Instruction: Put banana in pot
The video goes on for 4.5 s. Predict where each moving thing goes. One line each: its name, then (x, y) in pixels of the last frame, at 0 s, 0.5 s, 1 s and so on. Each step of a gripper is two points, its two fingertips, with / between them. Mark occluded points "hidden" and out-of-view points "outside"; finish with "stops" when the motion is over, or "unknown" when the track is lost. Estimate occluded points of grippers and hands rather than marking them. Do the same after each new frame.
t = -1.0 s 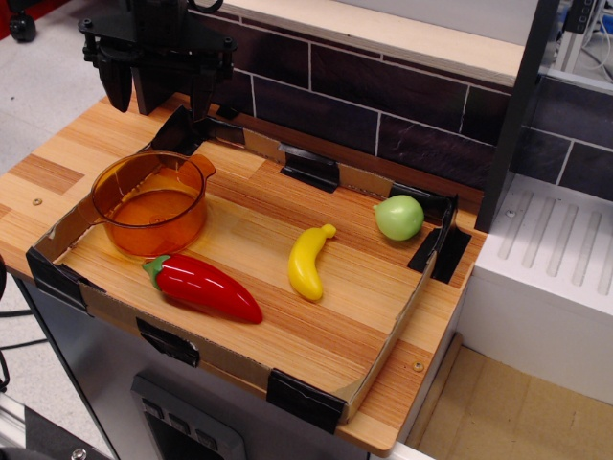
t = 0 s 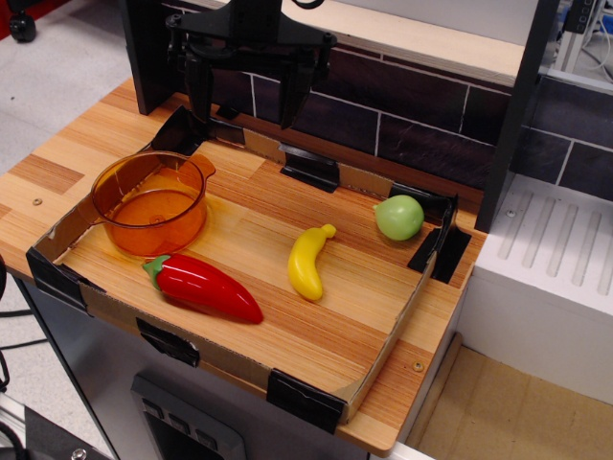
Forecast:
yellow toy banana: (307, 262) (307, 262) (307, 262) (304, 261) (300, 260) (265, 206) (220, 126) (169, 155) (152, 211) (148, 216)
black robot gripper: (202, 120)/(286, 127) (216, 165)/(296, 177) (242, 227)/(317, 245) (252, 242)/(316, 258) (262, 258)/(314, 270) (239, 209)/(279, 216) (193, 132)/(235, 137) (133, 144)/(185, 145) (98, 166)/(170, 168) (126, 110)/(206, 107)

